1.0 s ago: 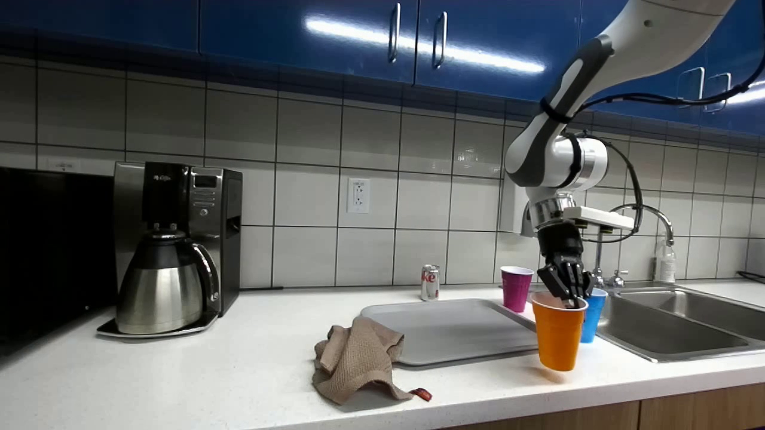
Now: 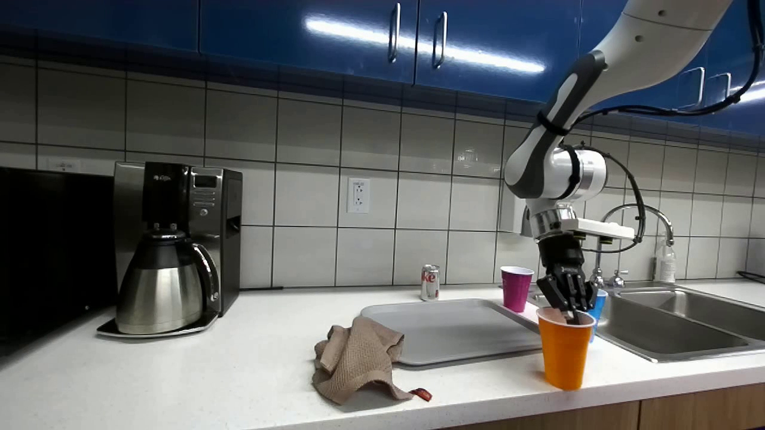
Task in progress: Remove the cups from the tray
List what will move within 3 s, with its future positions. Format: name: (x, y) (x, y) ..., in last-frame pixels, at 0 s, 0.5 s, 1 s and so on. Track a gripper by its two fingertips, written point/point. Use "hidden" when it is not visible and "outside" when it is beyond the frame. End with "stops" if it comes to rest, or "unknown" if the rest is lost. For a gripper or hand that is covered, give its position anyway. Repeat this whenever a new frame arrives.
gripper: (584, 334)/(577, 334) (591, 330)/(565, 329) (594, 325)/(561, 324) (596, 318)/(563, 316) (593, 308)/(561, 305) (591, 293)/(559, 291) (592, 282)/(559, 280)

